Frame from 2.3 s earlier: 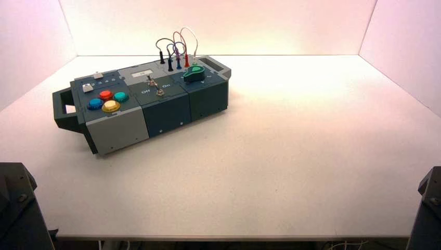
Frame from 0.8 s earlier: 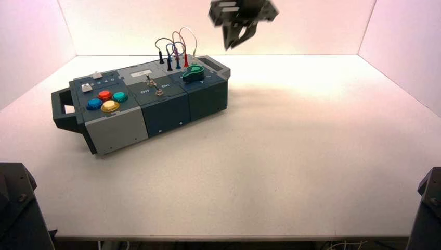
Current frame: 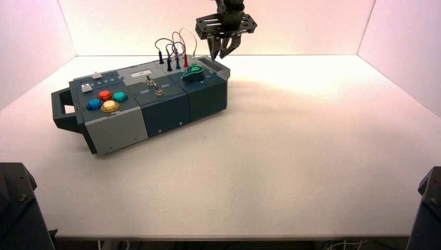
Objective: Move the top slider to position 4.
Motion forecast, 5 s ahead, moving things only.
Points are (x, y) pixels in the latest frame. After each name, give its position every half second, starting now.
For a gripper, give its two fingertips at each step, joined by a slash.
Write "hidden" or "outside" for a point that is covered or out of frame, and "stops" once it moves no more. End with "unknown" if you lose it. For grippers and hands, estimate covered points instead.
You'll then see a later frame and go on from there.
grey and blue control box: (143, 99) (143, 99) (141, 100) (140, 103) (161, 105) (193, 107) (214, 107) (222, 106) (229, 105) stops
white slider knob: (97, 75) (97, 75) (95, 76) (96, 76) (116, 75) (147, 74) (167, 74) (174, 73) (180, 72) stops
robot's right gripper: (208, 58)/(231, 53) (207, 59)/(230, 56) (207, 73)/(225, 70) (210, 76)/(226, 73) (232, 82)/(249, 79) (266, 88)/(285, 85) (301, 90)/(319, 88) (302, 92)/(320, 91) (300, 89)/(320, 88) (301, 69)/(324, 68) (275, 23)/(275, 23)

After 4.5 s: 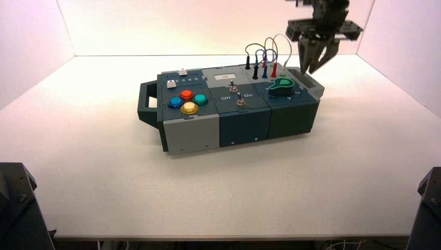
robot's right gripper: (301, 69)/(324, 68) (275, 23)/(275, 23) (226, 30)/(226, 30) (178, 40)/(178, 40) (171, 60)/(171, 59) (168, 65)/(168, 65) (173, 69)/(173, 69) (173, 68)/(174, 68) (176, 67)/(176, 67) stops

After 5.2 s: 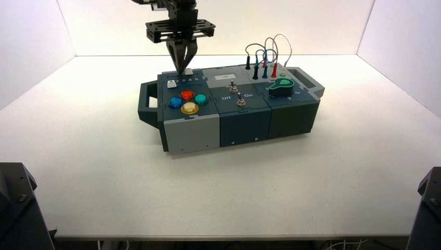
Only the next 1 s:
robot's right gripper: (180, 67)/(180, 67) (175, 60)/(176, 60) (150, 21)/(151, 21)

